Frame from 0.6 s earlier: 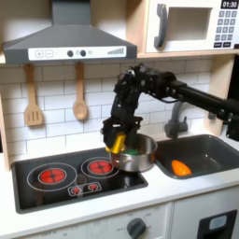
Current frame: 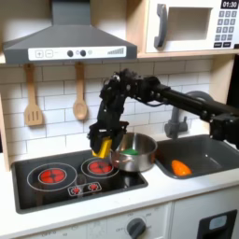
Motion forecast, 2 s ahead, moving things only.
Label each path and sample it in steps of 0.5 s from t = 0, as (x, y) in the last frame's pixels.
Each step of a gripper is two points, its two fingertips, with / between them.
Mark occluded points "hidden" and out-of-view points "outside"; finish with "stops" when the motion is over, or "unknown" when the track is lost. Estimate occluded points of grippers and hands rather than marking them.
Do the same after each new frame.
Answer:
yellow block: (102, 147) (94, 150) (91, 157) (88, 163) (86, 169)
gripper: (95, 149)/(108, 147) (85, 152)/(98, 149) (79, 156)/(92, 152) (76, 157)/(94, 152) (79, 155)/(96, 150)

